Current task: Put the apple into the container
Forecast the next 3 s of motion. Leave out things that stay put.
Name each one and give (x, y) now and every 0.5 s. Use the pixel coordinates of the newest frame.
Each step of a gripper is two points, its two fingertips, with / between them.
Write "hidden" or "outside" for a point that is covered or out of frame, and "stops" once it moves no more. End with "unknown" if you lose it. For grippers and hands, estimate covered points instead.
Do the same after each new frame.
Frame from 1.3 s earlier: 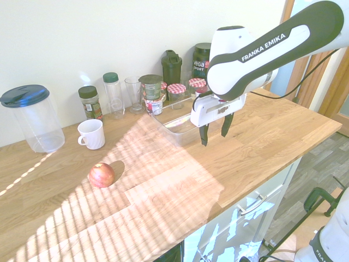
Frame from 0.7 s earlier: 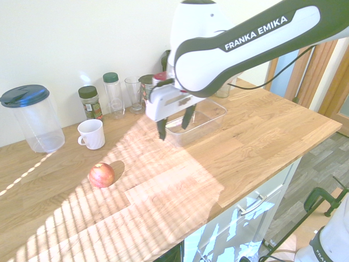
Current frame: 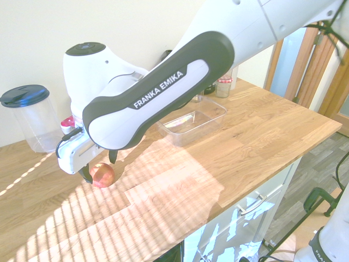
red apple: (102, 175) (103, 174) (104, 172) (116, 148) (179, 98) (183, 111) (187, 123)
robot gripper: (91, 183)/(113, 163) (94, 184)/(114, 165) (96, 184)/(115, 165) (107, 159)/(126, 143) (170, 103)/(188, 96) (175, 116)/(192, 108) (179, 128)/(196, 121)

